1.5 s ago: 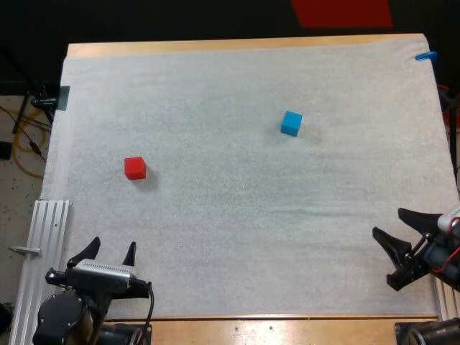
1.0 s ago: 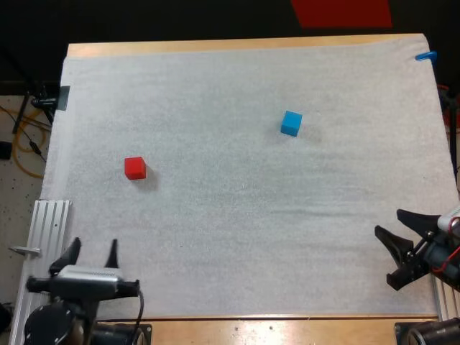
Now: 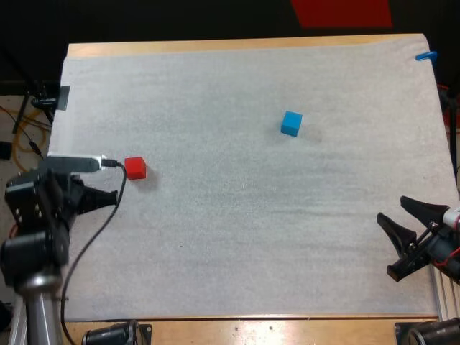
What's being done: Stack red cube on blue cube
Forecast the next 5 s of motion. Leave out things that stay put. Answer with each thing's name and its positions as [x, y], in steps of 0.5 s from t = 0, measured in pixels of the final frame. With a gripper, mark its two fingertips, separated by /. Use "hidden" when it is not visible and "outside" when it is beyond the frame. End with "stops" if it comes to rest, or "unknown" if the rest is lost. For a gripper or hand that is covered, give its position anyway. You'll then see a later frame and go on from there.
red cube: [135, 168] [135, 168] [135, 168] [143, 168] [152, 169] [189, 173] [224, 183] stops
robot's left gripper: [76, 175]/[76, 175] [93, 154]/[93, 154] [106, 156]/[106, 156] [115, 163]/[115, 163] [138, 164]/[138, 164] [181, 166]/[181, 166] [219, 178]/[219, 178] [199, 146]/[199, 146] [171, 154]/[171, 154] [151, 208]/[151, 208] [152, 230]/[152, 230]
robot's right gripper: [394, 216]/[387, 203] [394, 216]/[387, 203] [394, 215]/[387, 202] [396, 214]/[389, 201] [396, 214]/[389, 200] [396, 214]/[389, 200] [396, 214]/[389, 200] [394, 212]/[387, 198] [394, 212]/[384, 195] [392, 209]/[378, 190] [349, 182]/[331, 167]

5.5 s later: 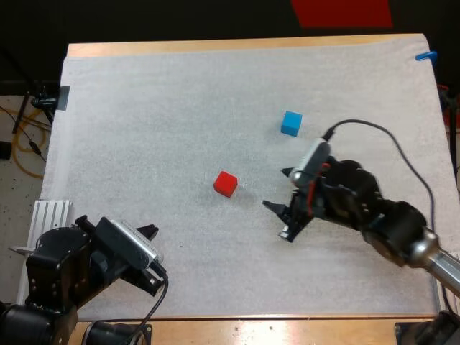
red cube: [226, 184] [226, 184] [226, 184] [226, 184] [237, 166] [255, 137] [273, 107] [296, 94] [293, 107] [295, 111] [294, 113]
robot's right gripper: [285, 190]/[262, 182] [251, 172]/[227, 162] [236, 182]/[211, 174] [229, 172]/[204, 163] [235, 181]/[212, 174] [233, 163]/[216, 156] [281, 105]/[265, 93] [298, 91]/[284, 77] [297, 108]/[284, 94] [301, 110]/[288, 95] [299, 112]/[287, 97]

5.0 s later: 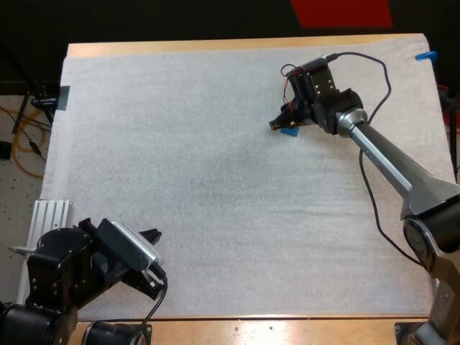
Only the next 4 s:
robot's left gripper: [156, 235]/[156, 235] [156, 235]/[156, 235] [151, 219]/[151, 219] [130, 164]/[133, 165] [87, 160]/[120, 159] [61, 213]/[101, 215] [82, 276]/[118, 280] [89, 255]/[122, 255] [94, 243]/[127, 243]
robot's right gripper: [299, 112]/[287, 97] [300, 114]/[284, 96] [315, 92]/[299, 72] [398, 63]/[390, 35] [449, 122]/[445, 94] outside outside [450, 254]/[450, 235] [441, 255]/[440, 235]

